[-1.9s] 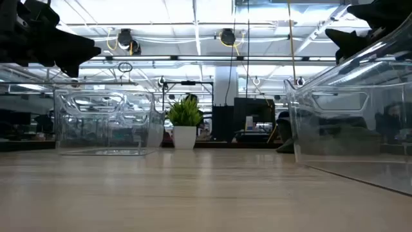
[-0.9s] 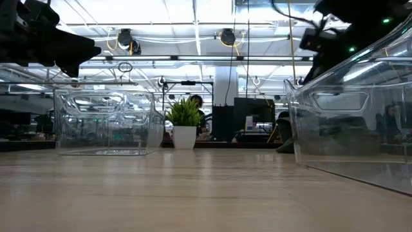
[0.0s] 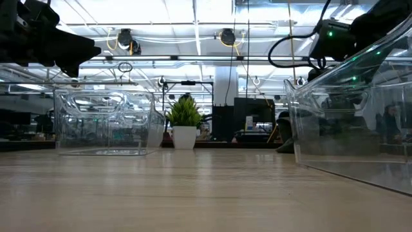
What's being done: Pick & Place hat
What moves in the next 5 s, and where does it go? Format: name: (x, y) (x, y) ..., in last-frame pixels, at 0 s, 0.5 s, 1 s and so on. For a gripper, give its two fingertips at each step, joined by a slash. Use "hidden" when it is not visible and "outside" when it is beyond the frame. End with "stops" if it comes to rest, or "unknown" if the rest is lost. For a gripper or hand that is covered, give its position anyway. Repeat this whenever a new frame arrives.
dark green cap: (327, 131) (331, 130) (318, 121) (305, 112) (304, 112) (306, 115) (308, 118) stops
dark green cap: (327, 134) (331, 133) (318, 127) (305, 121) (303, 121) (305, 123) (306, 125) stops
dark green cap: (329, 139) (334, 139) (318, 139) (303, 139) stops
robot's right gripper: (327, 130)/(331, 122) (332, 131)/(335, 125) (326, 118)/(326, 118) (317, 83)/(317, 83) (316, 92)/(317, 91) (315, 92)/(320, 88) (313, 94)/(317, 91) (304, 97)/(306, 93) (300, 110)/(301, 104) (301, 104)/(303, 97) (304, 102)/(304, 101)

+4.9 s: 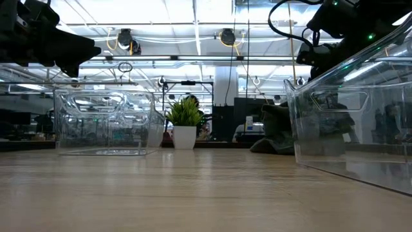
dark green cap: (308, 120) (309, 108) (296, 76) (257, 58) (239, 63) (220, 68) (220, 73) (219, 71) (214, 67) (207, 64) (183, 57)
robot's left gripper: (99, 48)/(92, 41) (99, 48)/(92, 40) (99, 45)/(92, 37) (95, 15)/(87, 4) (94, 12)/(86, 1) (123, 22)/(118, 11) (188, 17)/(189, 11) (199, 29)/(203, 27) (202, 31)/(210, 28) (202, 35)/(204, 34) (188, 27)/(188, 27)
robot's right gripper: (304, 103)/(305, 100) (304, 81)/(304, 81) (290, 36)/(290, 36) (263, 22)/(263, 22) (246, 16)/(246, 16) (224, 17)/(224, 17) (220, 34)/(220, 34) (220, 32)/(220, 32) (212, 20)/(212, 20) (214, 24)/(214, 24) (220, 33)/(227, 31)

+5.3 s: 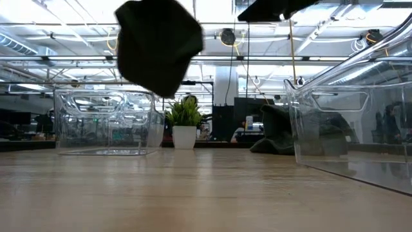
dark green cap: (158, 45) (138, 61) (122, 77) (121, 92) (120, 101) (119, 99) (117, 97) (115, 99) stops
robot's left gripper: (164, 16)/(164, 16) (137, 27)/(137, 27) (135, 50)/(135, 50) (133, 69)/(133, 69) (127, 81)/(127, 81) (133, 63)/(136, 66) (132, 56)/(135, 61) (121, 70)/(123, 68) (109, 60)/(110, 53) (98, 66)/(99, 66) (98, 47)/(98, 47)
robot's right gripper: (239, 22)/(247, 23) (268, 32)/(274, 36) (273, 25)/(279, 31) (273, 27)/(279, 32) (274, 28)/(279, 33) (274, 28)/(279, 33) (274, 29)/(279, 34) stops

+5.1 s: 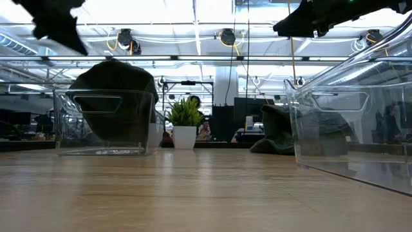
dark green cap: (114, 101) (116, 102) (118, 108) (118, 107) (125, 109) (129, 110) (132, 111) (135, 113) (134, 115) (133, 116) (132, 119)
clear plastic bin: (108, 122) (108, 122) (108, 122) (108, 122) (113, 122) (118, 122) (123, 122) (128, 122) stops
robot's left gripper: (88, 57)/(88, 57) (97, 85)/(97, 85) (90, 109)/(90, 109) (91, 72)/(91, 72) (93, 99)/(93, 99) (92, 116)/(93, 116) (95, 117)/(95, 117) (129, 59)/(129, 59) (180, 80)/(180, 80) (167, 89)/(167, 88) (155, 103)/(155, 103)

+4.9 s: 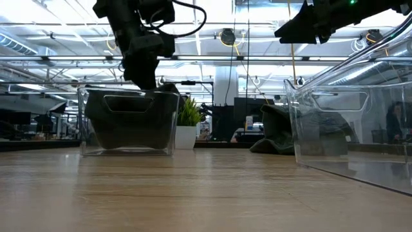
dark green cap: (133, 118) (131, 122) (131, 121) (131, 126) (130, 132) (131, 134) (130, 136) (126, 135) (124, 135) (120, 135) (116, 135)
clear plastic bin: (128, 122) (128, 122) (128, 122) (128, 122) (128, 122) (130, 122) (130, 122) (127, 122) (125, 122) (121, 122) (117, 122)
robot's left gripper: (156, 100)/(156, 100) (148, 120)/(148, 120) (150, 90)/(150, 90) (142, 132)/(143, 132) (146, 115)/(146, 115) (143, 116)/(143, 116) (148, 127)/(149, 127) (157, 43)/(157, 43) (133, 15)/(133, 13) (121, 88)/(121, 88) (114, 122)/(115, 122)
robot's right gripper: (276, 37)/(281, 43) (276, 37)/(281, 43) (276, 38)/(281, 44) (277, 39)/(282, 45) (277, 39)/(282, 45) (277, 40)/(282, 46) (277, 40)/(282, 46) (278, 42)/(283, 47) (283, 47)/(285, 52) (282, 42)/(284, 48) (281, 40)/(283, 46)

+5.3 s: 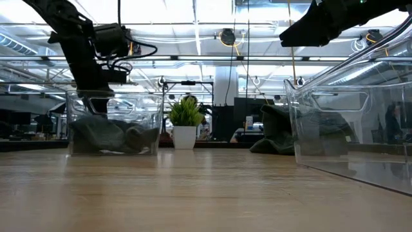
dark green cap: (306, 126) (306, 126) (306, 126) (306, 126) (306, 126) (306, 126) (306, 126) (306, 126) (297, 120) (286, 105) (279, 88)
robot's left gripper: (108, 123)/(108, 124) (130, 106)/(130, 106) (149, 112)/(149, 112) (145, 111)/(145, 111) (119, 119)/(119, 119) (145, 47)/(145, 46) outside (143, 7)/outside (148, 9)/outside stops
robot's right gripper: (281, 40)/(283, 46) (281, 41)/(284, 47) (281, 41)/(284, 47) (281, 42)/(284, 48) (281, 42)/(284, 48) (297, 86)/(298, 81) (315, 119)/(311, 107) (317, 121)/(316, 109) (312, 115)/(312, 111) (285, 78)/(285, 77) (279, 50)/(279, 50)

